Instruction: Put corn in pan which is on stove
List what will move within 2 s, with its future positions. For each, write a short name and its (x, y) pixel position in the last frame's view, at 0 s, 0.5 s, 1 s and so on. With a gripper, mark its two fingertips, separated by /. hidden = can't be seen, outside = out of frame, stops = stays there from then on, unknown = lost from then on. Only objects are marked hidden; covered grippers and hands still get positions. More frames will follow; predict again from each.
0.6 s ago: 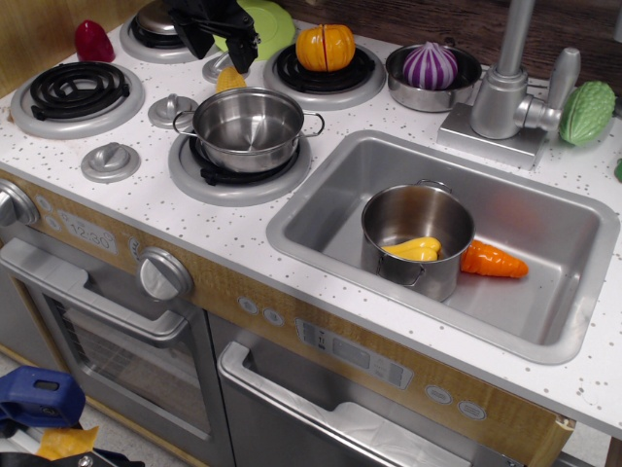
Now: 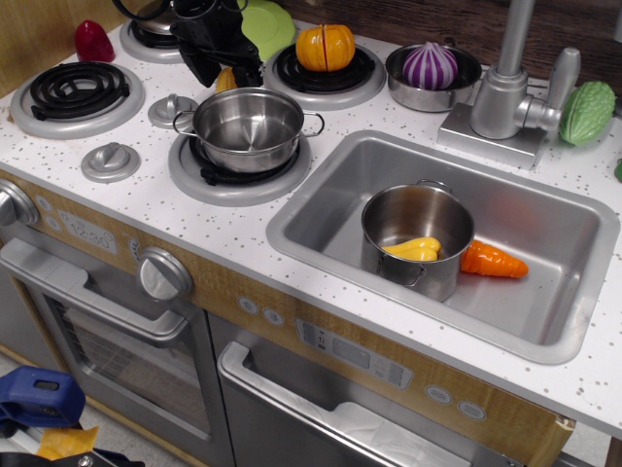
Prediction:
yellow toy corn: (230, 87) (228, 88) (217, 79) (227, 30) (253, 46)
black robot gripper: (207, 86)/(248, 96) (212, 89)/(238, 97) (195, 78)/(225, 89) (207, 29)/(240, 42) (229, 46)/(269, 60)

